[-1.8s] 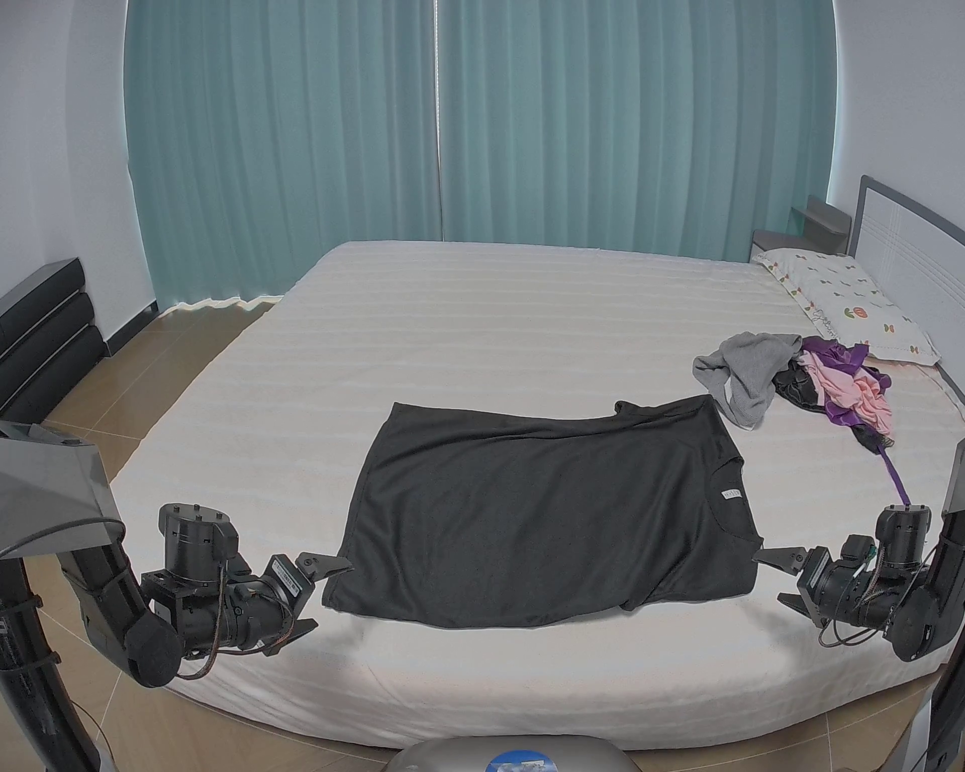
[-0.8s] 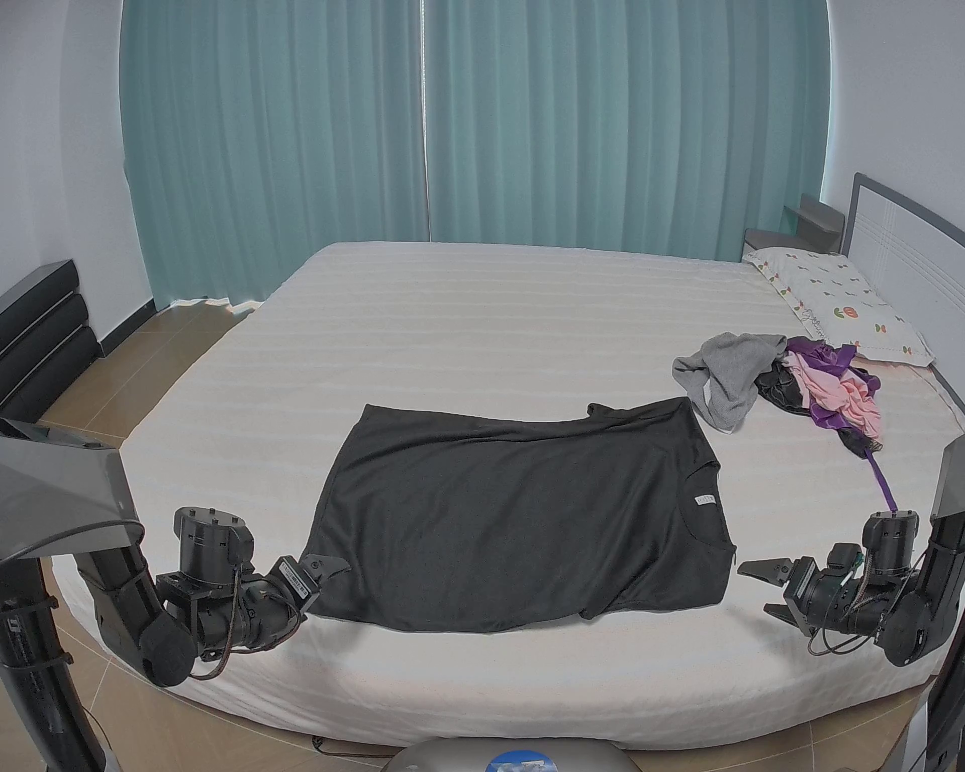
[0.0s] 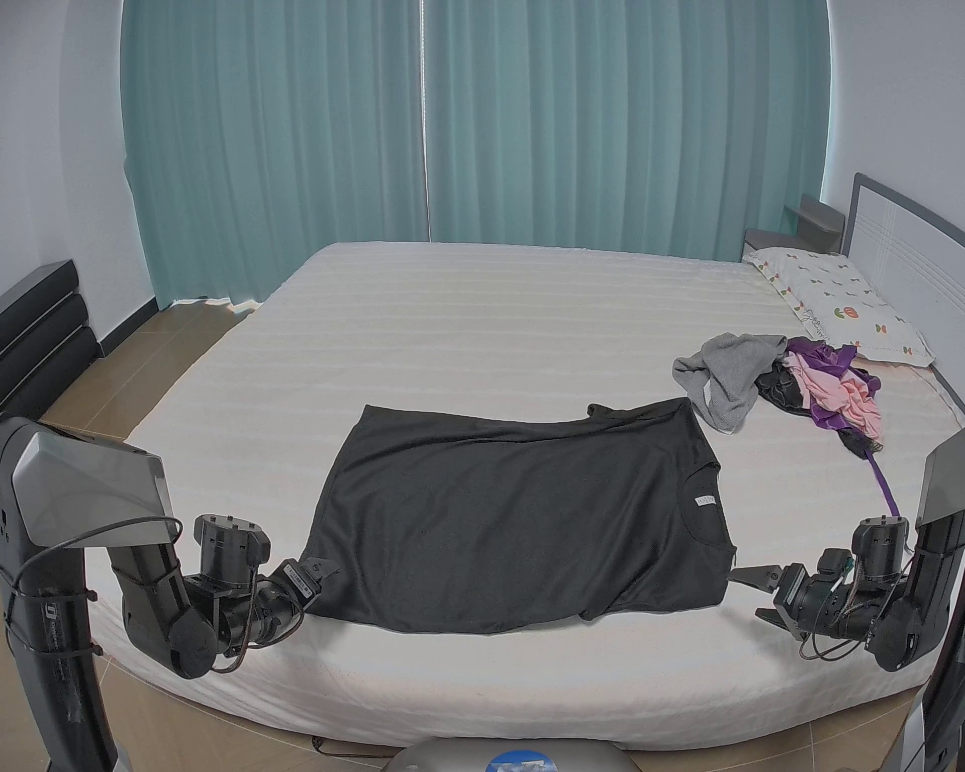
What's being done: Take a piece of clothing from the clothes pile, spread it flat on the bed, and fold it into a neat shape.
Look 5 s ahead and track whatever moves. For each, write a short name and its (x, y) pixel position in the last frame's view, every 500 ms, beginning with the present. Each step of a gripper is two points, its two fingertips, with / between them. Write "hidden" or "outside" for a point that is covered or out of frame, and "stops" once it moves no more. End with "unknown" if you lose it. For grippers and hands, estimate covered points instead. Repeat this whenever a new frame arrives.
black T-shirt: (520, 514) (521, 514) (522, 513) (522, 510) (520, 501) (516, 489) stops
robot's left gripper: (290, 611)/(333, 568) (305, 578)/(308, 576) (297, 563)/(299, 560) (296, 554)/(299, 551) (293, 535)/(295, 533) stops
robot's right gripper: (731, 577)/(758, 613) (726, 570)/(754, 605) (697, 566)/(729, 598) (703, 568)/(705, 569) (701, 501)/(702, 503) (685, 445)/(687, 446) (657, 441)/(690, 469) (658, 475)/(694, 506) (636, 525)/(677, 550) (627, 521)/(658, 540) (647, 528)/(650, 530)

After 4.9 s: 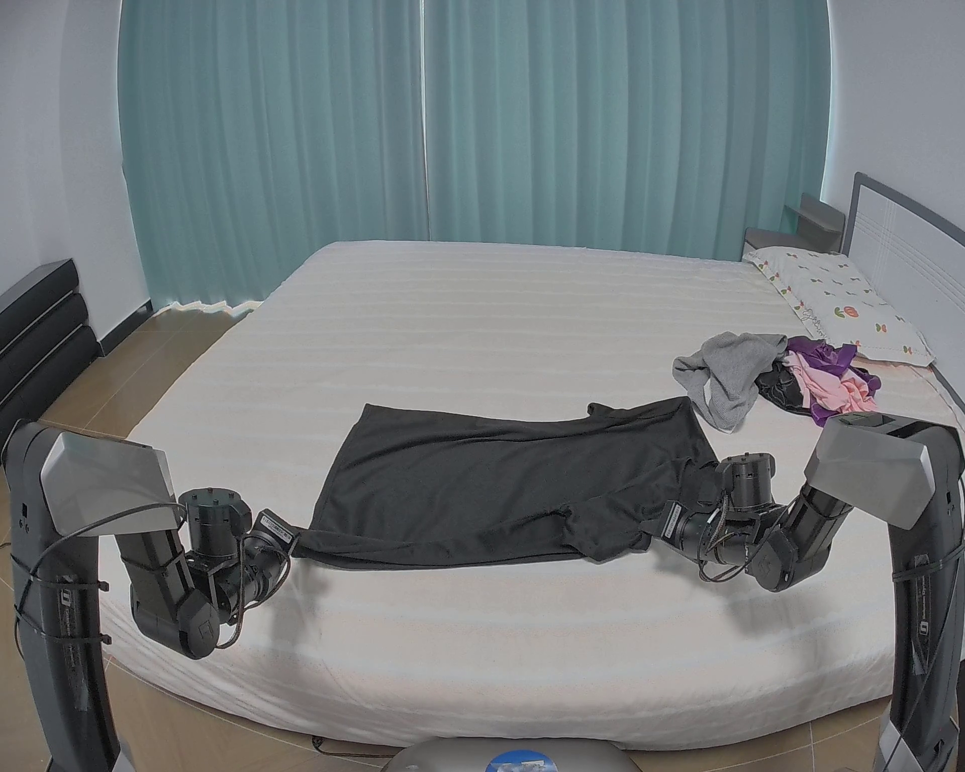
black T-shirt: (519, 487) (527, 498) (537, 517) (543, 525) (542, 527) (542, 528) (542, 529) (542, 529) (543, 529) (544, 540) (539, 545)
robot's left gripper: (293, 535)/(294, 532) (289, 550)/(291, 547) (290, 580)/(292, 578) (297, 595)/(300, 593) (297, 594)/(300, 592) (298, 594)/(300, 592) (298, 594)/(301, 592) (298, 594)/(301, 591) (297, 595)/(299, 593) (285, 618)/(288, 617) (278, 628)/(282, 627)
robot's right gripper: (643, 529)/(645, 530) (685, 543)/(688, 545) (741, 597)/(744, 599) (734, 625)/(759, 638) (713, 586)/(752, 606) (716, 598)/(753, 617) (717, 649)/(754, 653) (713, 653)/(730, 651) (731, 660)/(734, 660) (747, 671)/(749, 671) (733, 686)/(758, 680)

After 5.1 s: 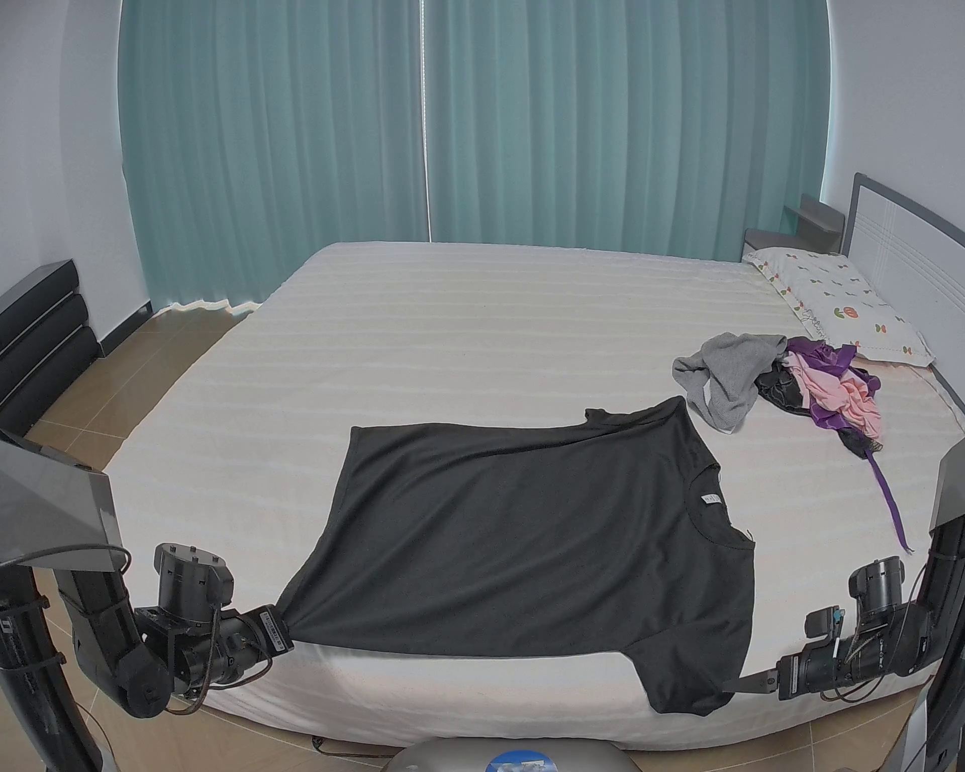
robot's right gripper: (726, 687)/(762, 679) (731, 619)/(768, 632) (727, 597)/(763, 614) (747, 587)/(749, 589) (742, 548)/(743, 549) (726, 540)/(752, 566) (717, 602)/(749, 616) (707, 610)/(734, 620) (736, 617)/(738, 618) (759, 625)/(761, 626) (771, 634)/(772, 634)

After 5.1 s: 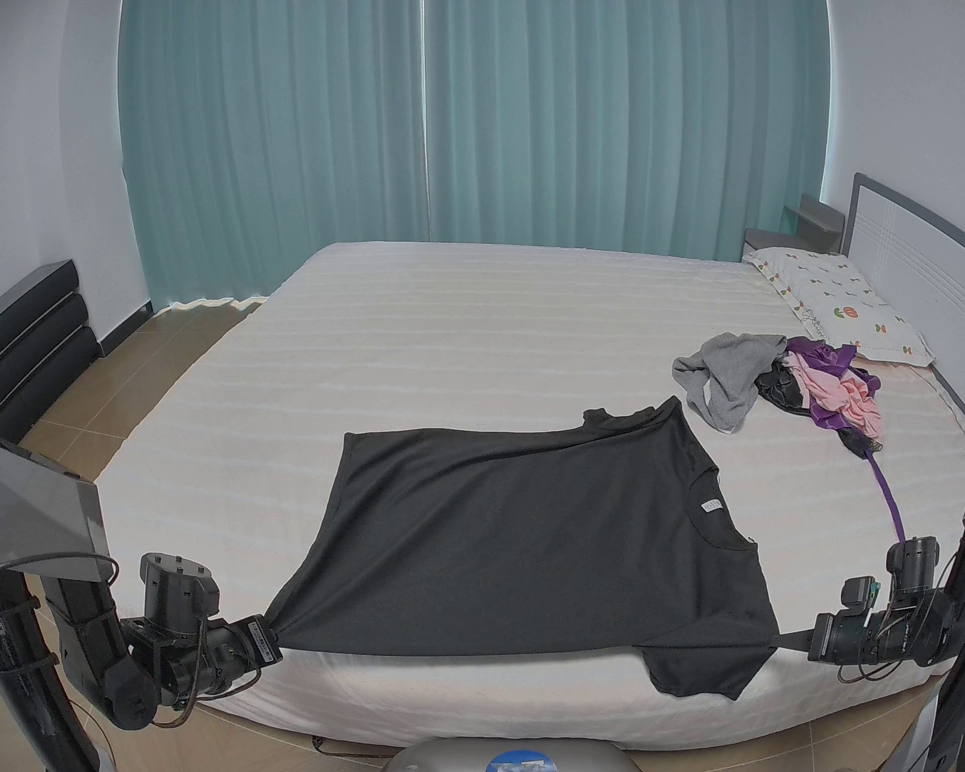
black T-shirt: (540, 549) (543, 560) (547, 571) (547, 581) (544, 592) (544, 593) (541, 578) (538, 563) (535, 552) stops
robot's left gripper: (267, 637)/(270, 636) (273, 645)/(276, 644) (278, 668)/(282, 667) (271, 686)/(275, 685) (262, 702)/(266, 703) (262, 694)/(266, 694) (265, 617)/(269, 616) (272, 585)/(276, 584) (282, 574)/(285, 573) (295, 559)/(298, 558) (280, 567)/(283, 565)
robot's right gripper: (771, 642)/(772, 643) (784, 666)/(786, 666) (789, 684)/(791, 683) (793, 697)/(795, 697) (794, 711)/(796, 710) (800, 705)/(803, 704) (806, 627)/(809, 627) (794, 584)/(796, 585) (771, 562)/(774, 562) (751, 542)/(753, 543) (766, 547)/(768, 548)

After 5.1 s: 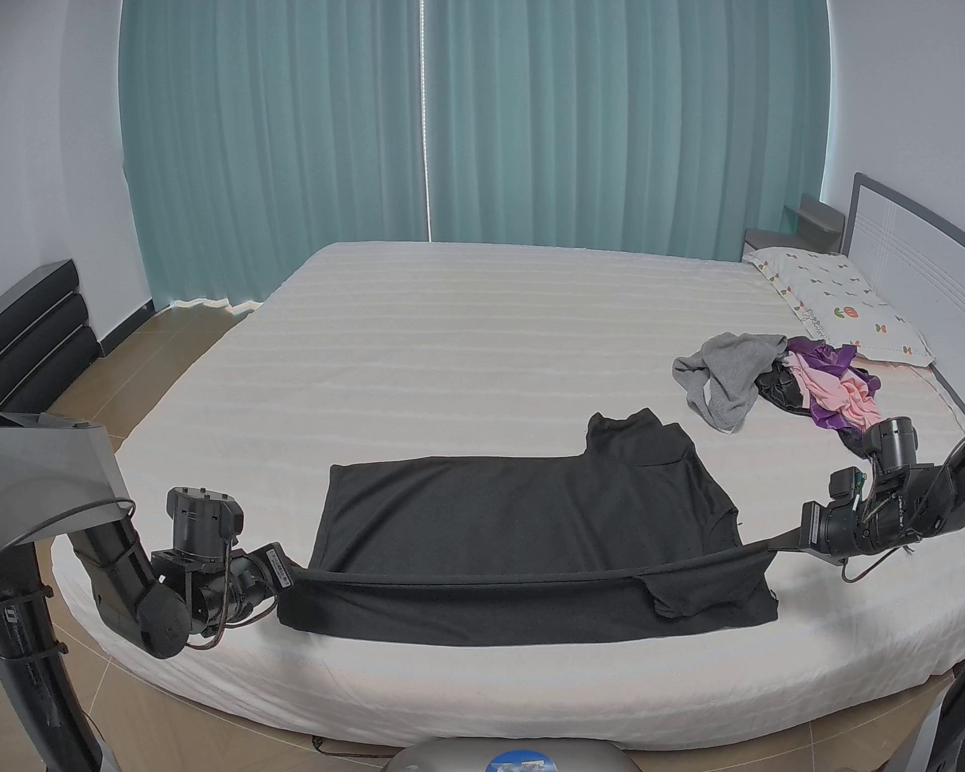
black T-shirt: (534, 549) (535, 549) (536, 549) (537, 549) (537, 556) (537, 563) (533, 568) (524, 571) (514, 574) stops
robot's left gripper: (278, 568)/(281, 566) (281, 561)/(285, 560) (294, 553)/(298, 552) (308, 548)/(315, 545) (282, 552)/(330, 518) (276, 565)/(316, 519) (278, 584)/(317, 537) (281, 564)/(321, 518) (285, 553)/(329, 529) (282, 560)/(326, 538) (290, 559)/(316, 546)
robot's right gripper: (771, 548)/(773, 549) (786, 549)/(788, 549) (770, 545)/(772, 546) (742, 543)/(752, 547) (726, 543)/(764, 564) (738, 552)/(770, 579) (737, 565)/(767, 593) (734, 569)/(765, 597) stops

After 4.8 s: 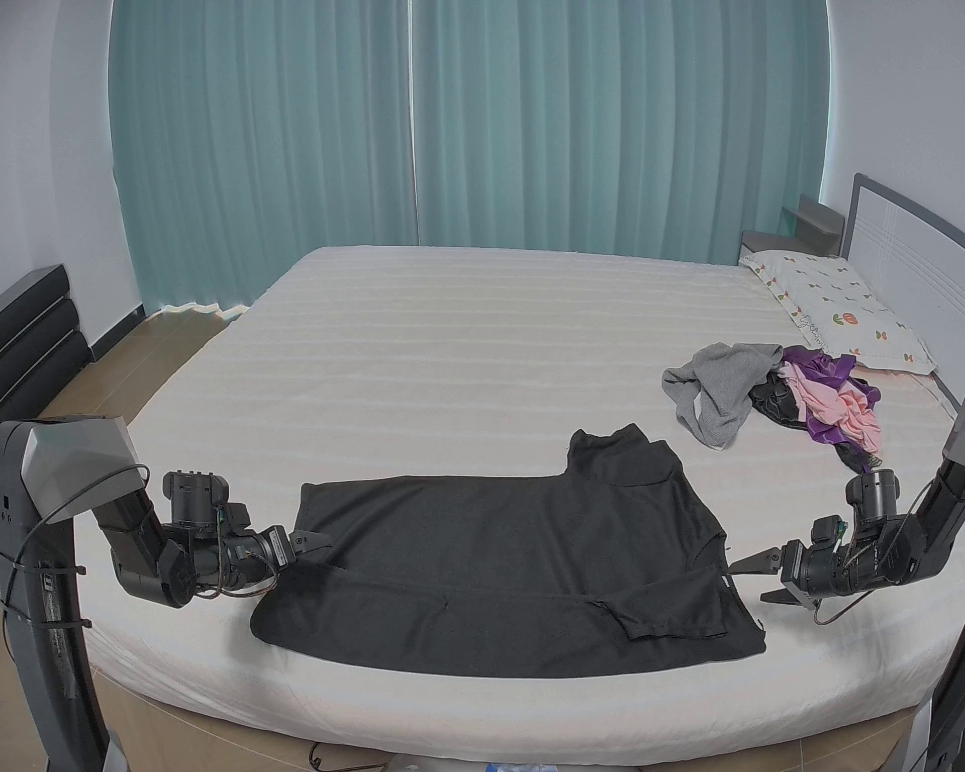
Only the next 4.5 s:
robot's left gripper: (284, 563)/(328, 542) (288, 559)/(291, 557) (283, 556)/(286, 555) (282, 556)/(285, 554) (281, 556)/(284, 554) (273, 563)/(277, 561) (258, 587)/(261, 586) (244, 604)/(247, 602) (243, 620)/(246, 618) (246, 637)/(249, 636)
robot's right gripper: (730, 572)/(762, 599) (731, 570)/(763, 597) (723, 548)/(754, 572) (688, 553)/(721, 571) (690, 572)/(705, 578) (712, 576)/(714, 577) (746, 579)/(747, 580) (764, 596)/(766, 596) (768, 615)/(770, 616) (769, 635)/(770, 635)

